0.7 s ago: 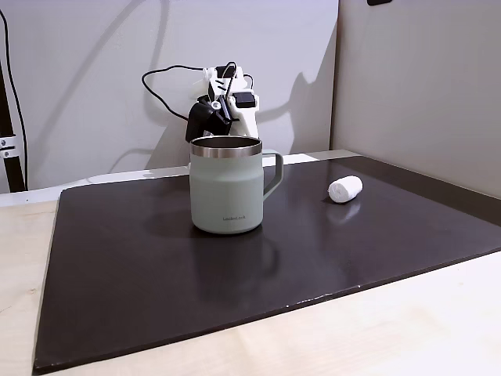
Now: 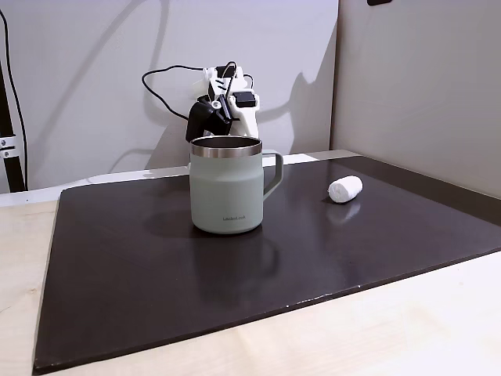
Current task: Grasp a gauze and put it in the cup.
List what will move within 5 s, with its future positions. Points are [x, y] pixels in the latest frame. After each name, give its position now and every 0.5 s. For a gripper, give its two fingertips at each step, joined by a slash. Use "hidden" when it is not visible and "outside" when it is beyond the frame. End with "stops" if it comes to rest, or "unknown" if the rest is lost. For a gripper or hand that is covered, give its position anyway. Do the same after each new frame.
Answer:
white gauze roll: [345, 189] [345, 189] [345, 189] [345, 189] [345, 189] [340, 187] [308, 137] [277, 87] [247, 84] [230, 113] [231, 131]
white robot gripper: [247, 161]/[254, 161] [269, 154]/[280, 152] [290, 147]/[306, 143] [310, 154]/[332, 150] [326, 181]/[359, 179] [329, 193]/[351, 197] [299, 144]/[316, 146] [270, 95]/[282, 95] [242, 94]/[250, 93] [225, 116]/[233, 112] [223, 120]/[235, 112]

